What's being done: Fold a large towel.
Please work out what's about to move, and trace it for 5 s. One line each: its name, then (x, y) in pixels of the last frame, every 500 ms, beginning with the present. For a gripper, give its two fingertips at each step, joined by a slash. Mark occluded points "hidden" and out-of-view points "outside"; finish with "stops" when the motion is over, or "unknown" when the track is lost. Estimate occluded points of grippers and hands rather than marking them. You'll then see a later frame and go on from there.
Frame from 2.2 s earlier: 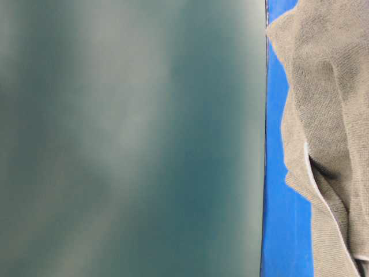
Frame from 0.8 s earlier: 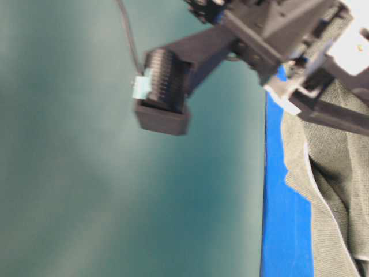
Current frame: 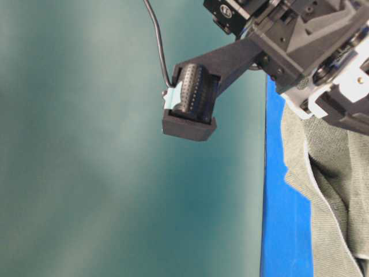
large grey towel: (343, 138) (282, 131) (221, 124) (184, 130) (173, 138) (179, 138) (189, 138) (244, 138) (270, 138) (301, 140) (340, 141)
left gripper: outside outside outside outside outside outside outside (101, 257)/(105, 263) (125, 266)/(129, 270) outside outside

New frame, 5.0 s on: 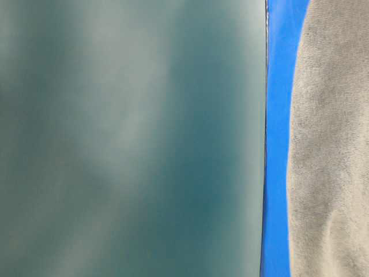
large grey towel: (340, 141) (343, 144) (343, 144) (343, 144) (344, 144) (345, 143) (323, 139) (270, 133) (227, 136) (184, 138) hidden

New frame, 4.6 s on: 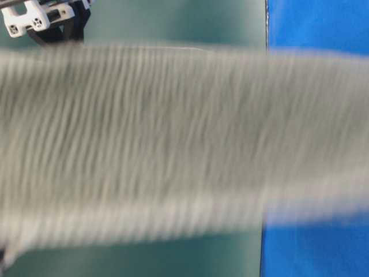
large grey towel: (173, 138) hidden (306, 35) (319, 96) (325, 113) (337, 118) stops
right gripper: (75, 62)/(78, 60) outside (172, 88)/(175, 85) (195, 136)/(198, 133) (206, 150)/(209, 147) (207, 155)/(210, 152) (146, 75)/(150, 72) (103, 10)/(108, 7) (172, 32)/(176, 29) (251, 60)/(255, 56) (287, 70)/(290, 67)
left gripper: (2, 249)/(6, 257) outside (352, 29)/(363, 35) outside outside outside outside (100, 251)/(110, 257) (154, 201)/(162, 205) (247, 176)/(253, 179) (278, 164)/(282, 167)

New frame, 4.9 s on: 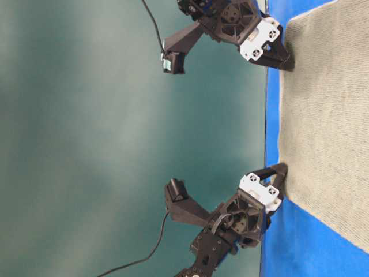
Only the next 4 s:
large grey towel: (338, 121) (326, 118) (313, 115) (320, 113) (357, 117) (363, 121) stops
right gripper: (291, 70)/(293, 67) (259, 68)/(262, 65) (228, 63)/(231, 59) (247, 28)/(251, 25) (324, 2)/(327, 0) outside outside outside outside
left gripper: (283, 164)/(287, 167) (246, 164)/(250, 168) (214, 167)/(218, 171) (271, 201)/(275, 206) (368, 239)/(368, 248) outside outside outside outside

